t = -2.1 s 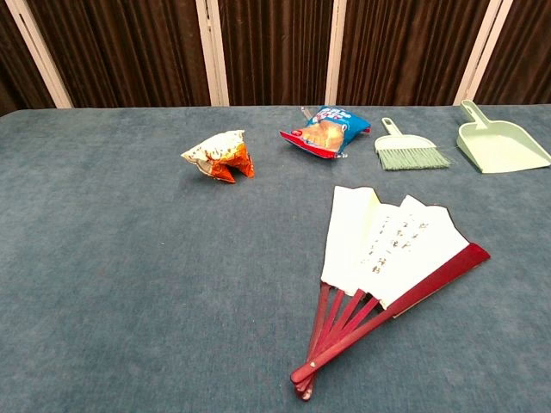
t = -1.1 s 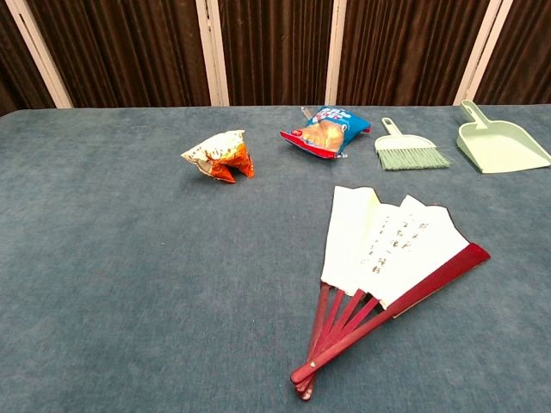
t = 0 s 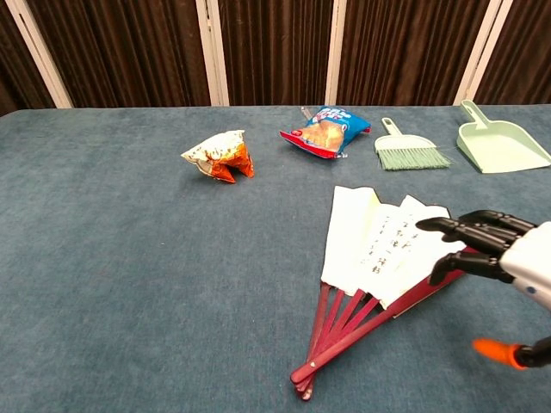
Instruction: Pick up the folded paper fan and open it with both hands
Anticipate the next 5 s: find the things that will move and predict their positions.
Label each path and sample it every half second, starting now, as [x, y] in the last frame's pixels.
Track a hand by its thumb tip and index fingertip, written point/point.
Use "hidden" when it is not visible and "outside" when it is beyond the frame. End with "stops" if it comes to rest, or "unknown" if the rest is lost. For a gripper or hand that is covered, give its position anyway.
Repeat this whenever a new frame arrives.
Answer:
paper folding fan with red ribs: [384, 265] [384, 265] [384, 265] [384, 265] [383, 262] [382, 260] [384, 254] [381, 216] [358, 144] [331, 79] [164, 105]
right hand: [474, 344]/[432, 283] [430, 340]/[394, 288] [412, 338]/[383, 296] [395, 327]/[379, 301] [390, 318]/[382, 303] [375, 317]/[368, 304] [371, 304]/[371, 295] [379, 235]/[379, 224] [345, 114]/[350, 103] [298, 18]/[306, 5] [142, 0]/[153, 0]

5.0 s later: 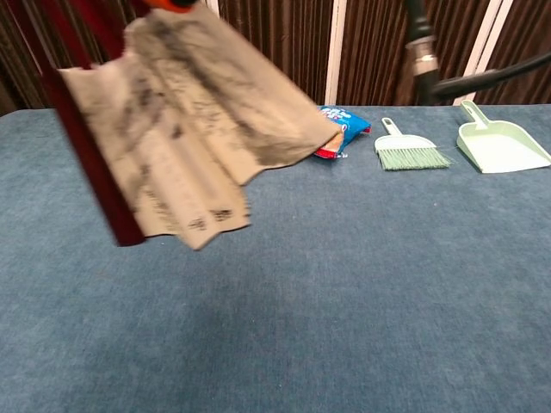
paper folding fan with red ribs: [164, 105] [148, 109] [133, 127] [102, 140] [87, 139] [96, 113] [135, 93] [199, 72] [247, 72] [260, 76] [287, 78]
left hand: outside [11, 220]/[0, 133] [53, 251]/[21, 153] [72, 240]/[39, 191] [40, 197]/[24, 178] [2, 164]/[0, 151] outside outside [32, 7]/[20, 0] [60, 1]/[47, 0] [57, 3]/[49, 0]
right hand: [142, 0]/[153, 0] [72, 0]/[90, 0] [54, 20]/[73, 4] [0, 36]/[17, 15] [12, 39]/[26, 18] [83, 14]/[98, 3] [170, 3]/[182, 0] outside outside [394, 11]/[403, 1] [419, 16]/[429, 3]

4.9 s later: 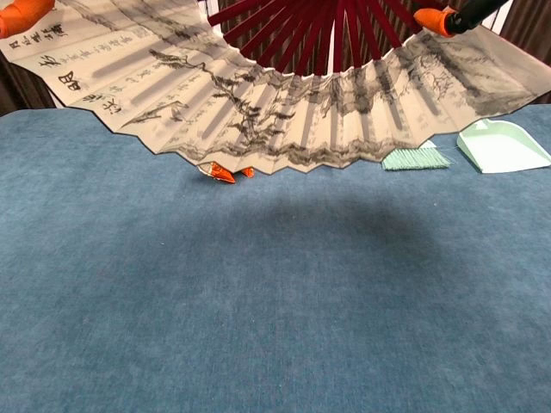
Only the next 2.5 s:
paper folding fan with red ribs: [284, 77] [297, 80] [320, 88] [402, 171] [448, 246] [456, 274]
left hand: [53, 1]/[45, 0] [77, 10]/[65, 0] [92, 15]/[79, 2] [77, 4]/[63, 0] outside outside
right hand: [415, 15]/[425, 3] [434, 18]/[443, 5] [450, 47]/[457, 30] [522, 112]/[495, 59] [549, 132]/[532, 64] outside

